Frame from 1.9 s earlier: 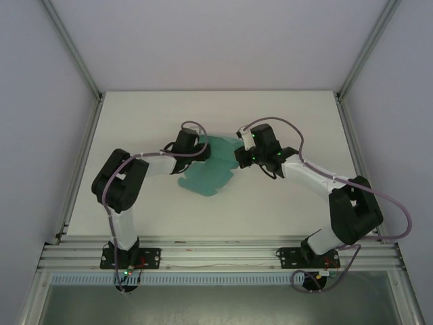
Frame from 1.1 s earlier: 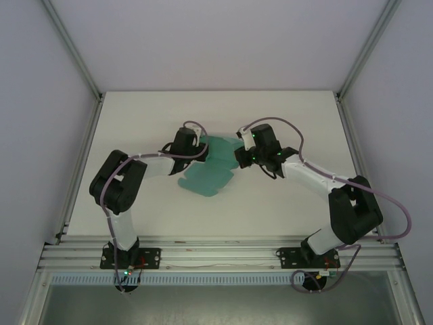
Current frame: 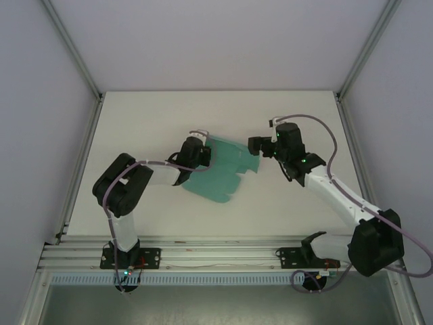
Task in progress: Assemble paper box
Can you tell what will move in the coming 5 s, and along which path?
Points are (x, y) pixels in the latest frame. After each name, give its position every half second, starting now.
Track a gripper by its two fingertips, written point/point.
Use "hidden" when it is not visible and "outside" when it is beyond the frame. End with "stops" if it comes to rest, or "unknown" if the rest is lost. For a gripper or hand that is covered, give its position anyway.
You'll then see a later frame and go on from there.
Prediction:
green paper box: (219, 168) (218, 167) (218, 164) (218, 161) (218, 159) (218, 158) (218, 158) (219, 157) (220, 159) (221, 161) (224, 160)
robot's left gripper: (203, 143)/(204, 143) (200, 142)/(201, 142) (199, 143)/(200, 143) (197, 142)/(198, 141) (194, 139)/(195, 139) (194, 139)/(195, 139) (197, 136)/(198, 136) (196, 138)/(197, 137) (201, 140)/(201, 140) (201, 141)/(202, 141) (204, 138)/(205, 138)
robot's right gripper: (249, 143)/(272, 135) (242, 152)/(262, 145) (232, 139)/(254, 133) (235, 136)/(258, 131) (250, 157)/(273, 153) (241, 153)/(262, 150) (231, 148)/(252, 144) (239, 148)/(262, 142) (251, 148)/(263, 142) (249, 145)/(250, 144) (252, 139)/(252, 139)

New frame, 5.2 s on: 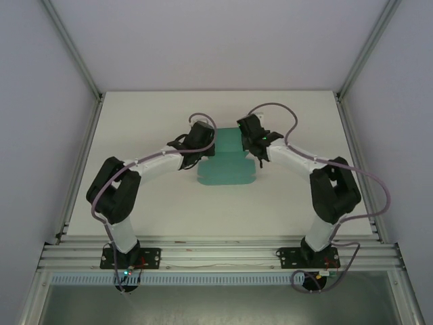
green paper box: (227, 158) (226, 158) (226, 157) (226, 157) (225, 159) (222, 163) (222, 167) (225, 169) (228, 169) (232, 168) (237, 167)
robot's left gripper: (205, 138)/(206, 138) (206, 138)/(206, 137) (206, 138)/(207, 138) (206, 135)/(207, 134) (206, 135)/(207, 135) (203, 138)/(204, 138) (203, 145)/(204, 145) (204, 149)/(205, 149) (205, 150)/(206, 150) (208, 150)/(209, 150) (212, 149)/(213, 149)
robot's right gripper: (251, 138)/(251, 138) (251, 137)/(252, 137) (241, 142)/(265, 134) (272, 140)/(291, 140) (248, 149)/(255, 145) (237, 151)/(245, 146) (233, 156)/(241, 152) (231, 160)/(239, 156) (237, 157)/(240, 155) (243, 151)/(244, 151) (247, 150)/(248, 150)

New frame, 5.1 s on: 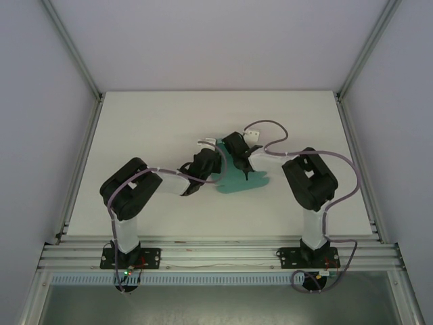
green paper box: (237, 167) (234, 169) (232, 170) (229, 169) (219, 180) (216, 182) (218, 178) (225, 171) (226, 170) (227, 170) (230, 169)
robot's left gripper: (212, 149)/(213, 149) (211, 149)/(212, 149) (211, 149)/(212, 149) (211, 147)/(212, 147) (211, 148)/(212, 149) (203, 156)/(204, 156) (202, 150)/(203, 150) (205, 148)/(206, 148) stops
robot's right gripper: (247, 150)/(248, 150) (244, 153)/(254, 152) (236, 157)/(257, 151) (254, 140)/(278, 137) (266, 149)/(291, 147) (264, 159)/(287, 157) (248, 172)/(262, 168) (242, 163)/(250, 159) (236, 158)/(243, 156) (232, 156)/(240, 155) (239, 153)/(242, 153)

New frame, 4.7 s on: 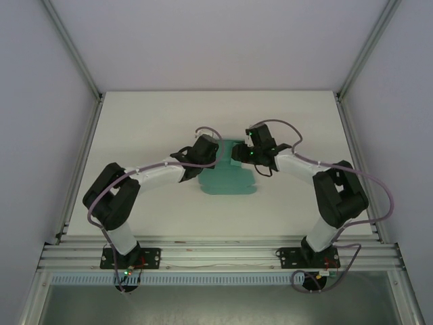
green paper box: (227, 169) (232, 168) (236, 168) (237, 167) (237, 167) (237, 167) (238, 167) (238, 167) stops
robot's left gripper: (204, 147)/(205, 147) (209, 148)/(210, 148) (213, 148)/(214, 148) (212, 149)/(213, 149) (213, 147)/(214, 147) (216, 149)/(217, 149) (216, 149)/(217, 149) (213, 149)/(213, 149) (213, 149)/(214, 149) (216, 148)/(217, 148) (216, 147)/(217, 147)
robot's right gripper: (230, 155)/(239, 154) (244, 152)/(246, 152) (246, 152)/(249, 152) (243, 151)/(248, 151) (246, 151)/(247, 151) (253, 152)/(253, 152) (249, 151)/(253, 151) (243, 152)/(254, 152) (247, 156)/(249, 156) (251, 153)/(252, 153) (251, 149)/(252, 149)

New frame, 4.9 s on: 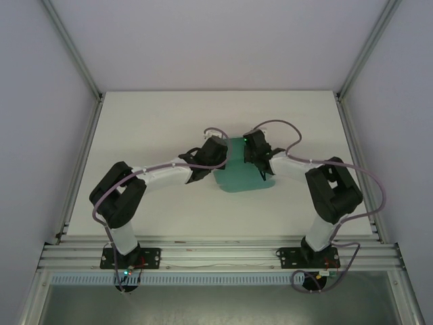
green paper box: (242, 167) (240, 167) (238, 167) (235, 168) (223, 178) (218, 181) (222, 179) (222, 173) (224, 173) stops
robot's left gripper: (215, 148)/(216, 148) (217, 146)/(218, 146) (213, 147)/(214, 147) (212, 147)/(213, 147) (212, 145)/(213, 145) (212, 161)/(213, 161) (211, 163)/(213, 165) (211, 158)/(211, 158) (212, 149)/(217, 156) (218, 131)/(233, 150) (191, 115)/(216, 123)
robot's right gripper: (251, 151)/(252, 151) (252, 150)/(253, 150) (240, 152)/(254, 149) (245, 145)/(268, 142) (269, 143)/(294, 145) (270, 154)/(295, 155) (270, 155)/(295, 156) (270, 156)/(295, 156) (270, 156)/(295, 156) (269, 156)/(293, 155) (250, 153)/(269, 140)

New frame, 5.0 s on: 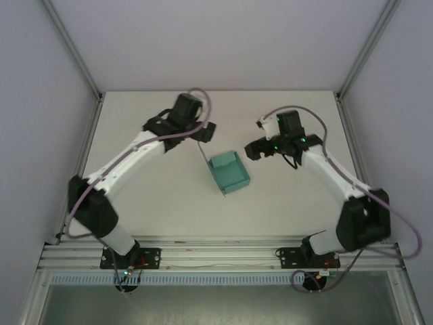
green paper box: (227, 173) (227, 173) (225, 172) (215, 155) (221, 145) (232, 141) (236, 141) (236, 142) (236, 141) (236, 134) (230, 121)
robot's left gripper: (180, 115)/(206, 121) (145, 151)/(169, 145) (144, 152)/(169, 145) (144, 153)/(169, 146) (141, 153)/(165, 143) (145, 155)/(168, 146) (147, 155)/(170, 147) (153, 155)/(176, 147) (157, 157)/(180, 150) (163, 153)/(184, 146) (190, 137)/(206, 131)
robot's right gripper: (246, 151)/(262, 136) (222, 155)/(222, 140) (222, 161)/(221, 155) (225, 159)/(226, 159) (242, 161)/(243, 161) (248, 163)/(248, 162) (241, 161)/(253, 156) (244, 154)/(257, 151) (247, 159)/(250, 158) (245, 155)/(246, 155) (225, 136)/(225, 135)

